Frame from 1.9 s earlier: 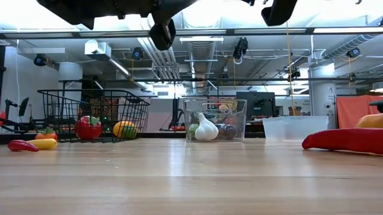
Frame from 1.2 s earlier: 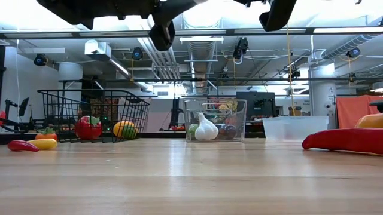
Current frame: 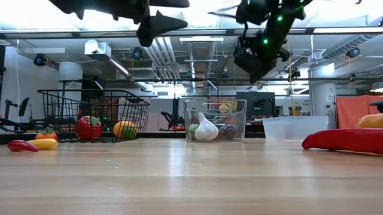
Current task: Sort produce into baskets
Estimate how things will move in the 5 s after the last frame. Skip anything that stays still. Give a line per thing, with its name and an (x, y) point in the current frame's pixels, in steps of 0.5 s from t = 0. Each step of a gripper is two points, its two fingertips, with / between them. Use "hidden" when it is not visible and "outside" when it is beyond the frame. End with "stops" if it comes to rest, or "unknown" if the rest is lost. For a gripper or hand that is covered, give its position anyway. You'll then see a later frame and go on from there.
long red pepper: (354, 140) (354, 140) (354, 140) (354, 140) (354, 140) (354, 140) (358, 140) (355, 139) (328, 120) (245, 73) (203, 59)
small pale garlic bulb: (259, 84) (287, 112) hidden hidden hidden hidden hidden hidden hidden hidden hidden
robot's left gripper: (186, 23)/(188, 6) (193, 29)/(195, 12) (192, 30)/(194, 12) (175, 61)/(178, 45) (146, 75)/(140, 61) (151, 52)/(140, 37) (154, 52)/(145, 38) (155, 52)/(147, 39) (147, 50)/(145, 38) (110, 33)/(104, 19) (80, 30)/(75, 13)
robot's right gripper: (253, 83)/(253, 83) (287, 111)/(287, 111) (284, 116)/(289, 114) (267, 102)/(274, 102) (276, 92)/(281, 97) (328, 109)/(333, 114) (339, 141)/(344, 142) (339, 150)/(343, 150) (308, 130)/(310, 131) (217, 63)/(220, 65) (193, 56)/(196, 56)

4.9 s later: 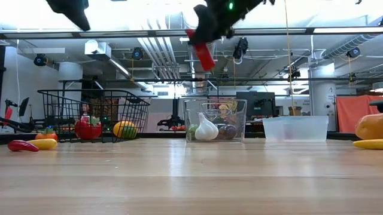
long red pepper: (201, 51) (213, 88) (216, 118) (217, 131) stops
robot's left gripper: (86, 29)/(81, 12) (72, 34)/(67, 18) (72, 37)/(68, 20) (50, 35)/(45, 15) outside outside outside outside outside outside outside
robot's right gripper: (190, 45)/(193, 45) (202, 86)/(206, 86) (204, 94)/(209, 95) (203, 90)/(209, 91) (200, 83)/(206, 85) stops

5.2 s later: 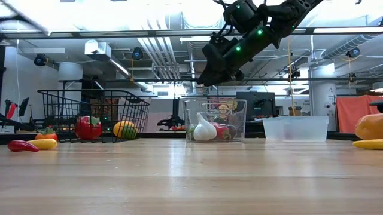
red apple: hidden (53, 51) (79, 61) (110, 76) (111, 95) (103, 113) (103, 120) (103, 128) stops
large red tomato: (88, 128) (88, 128) (88, 128) (88, 128) (86, 128) (79, 128) (72, 127) stops
robot's left gripper: outside (27, 58)/(0, 52) (101, 63)/(92, 67) (117, 76)/(117, 82) (113, 94)/(116, 97) (103, 115)/(104, 119) (106, 114)/(108, 120) (110, 106)/(113, 110) (140, 53)/(142, 48) (140, 11)/(144, 2) (140, 11)/(144, 2)
robot's right gripper: (198, 83)/(204, 85) (206, 77)/(211, 79) (216, 58)/(220, 62) (215, 63)/(220, 68) (217, 65)/(221, 69) (217, 65)/(221, 69) (216, 65)/(221, 69) (223, 67)/(227, 72) (289, 73)/(290, 84) (373, 95)/(370, 97) outside

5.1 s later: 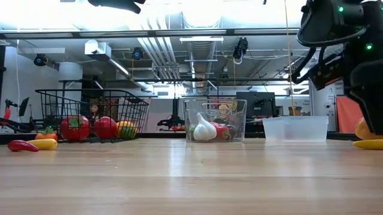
small yellow corn cob: (373, 144) (373, 145) (340, 120) (275, 83) (275, 94) (293, 118) (308, 137) stops
robot's left gripper: (140, 11)/(144, 2) (140, 11)/(144, 2) (140, 11)/(144, 2) (140, 11)/(144, 2) (140, 11)/(144, 2) (140, 11)/(144, 2) (140, 12)/(144, 2) (142, 21)/(150, 6) (150, 14)/outside (151, 8)/outside (151, 8)/outside
robot's right gripper: outside/(380, 132) (376, 150)/(373, 148) (339, 128)/(339, 128) (256, 76)/(256, 77) (280, 93)/(281, 93) (285, 98)/(287, 97) (283, 98)/(287, 96) (271, 80)/(273, 83) (346, 47)/(331, 53) outside/(368, 76) outside

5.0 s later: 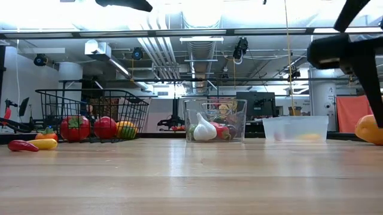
large yellow squash: hidden hidden (355, 114) (239, 49) (208, 71) (210, 96) (210, 108) (209, 117) (209, 121) stops
robot's left gripper: (151, 8)/outside (151, 8)/outside (151, 9)/outside (150, 9)/outside (136, 8)/outside (134, 11)/(141, 1) (134, 11)/(141, 1) (134, 15)/(137, 1) (89, 61)/(79, 51) (43, 109)/(13, 116) (34, 133)/(5, 147)
robot's right gripper: outside outside outside/(378, 130) (246, 58)/(240, 59) (211, 79)/(213, 79) (212, 104)/(215, 105) (211, 109)/(216, 109) (206, 84)/(211, 89) (210, 26)/(210, 37) (228, 13)/(225, 26) (228, 14)/(226, 26)

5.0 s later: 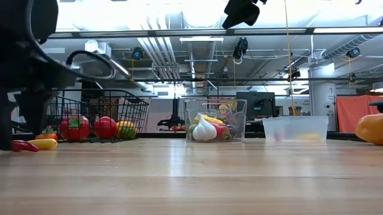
small red chili pepper: (23, 146) (22, 146) (36, 137) (111, 63) (158, 10) (168, 2) (169, 3) (200, 37) (254, 72) (278, 96) (280, 121)
small yellow pepper: (41, 144) (66, 137) (153, 138) (172, 139) (175, 139) stops
small orange-red tomato: (47, 137) (49, 137) (65, 137) stops
robot's left gripper: (34, 133)/(5, 147) (28, 145)/(9, 154) (36, 140)/(34, 141) (112, 71)/(112, 71) outside outside outside (164, 23)/(166, 21) (159, 34)/(164, 35) (173, 55)/(175, 49) (171, 71)/(175, 68)
robot's right gripper: (228, 14)/(226, 26) (229, 15)/(226, 28) (235, 32)/(233, 43) (211, 37)/(208, 48) outside outside outside (177, 2)/(177, 2) (258, 70)/(258, 70) (280, 99)/(280, 99) (280, 103)/(284, 101)

